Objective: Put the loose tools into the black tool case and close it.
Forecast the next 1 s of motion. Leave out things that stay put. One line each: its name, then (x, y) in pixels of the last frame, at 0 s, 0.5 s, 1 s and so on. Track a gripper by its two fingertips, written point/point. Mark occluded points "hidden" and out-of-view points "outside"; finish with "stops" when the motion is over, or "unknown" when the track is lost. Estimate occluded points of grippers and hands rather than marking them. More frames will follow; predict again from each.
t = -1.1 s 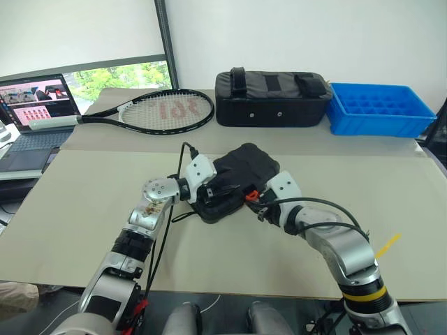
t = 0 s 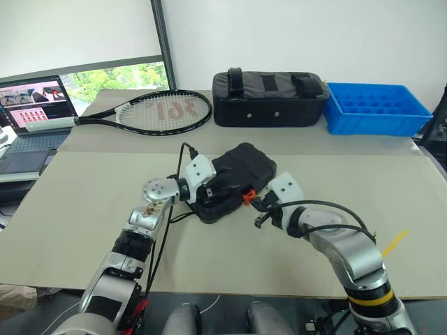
left gripper: (240, 186)/(231, 168) (232, 185)/(222, 168) (204, 182)/(193, 167)
right gripper: (249, 202)/(254, 198) (251, 202)/(255, 199) (260, 198)/(268, 190)

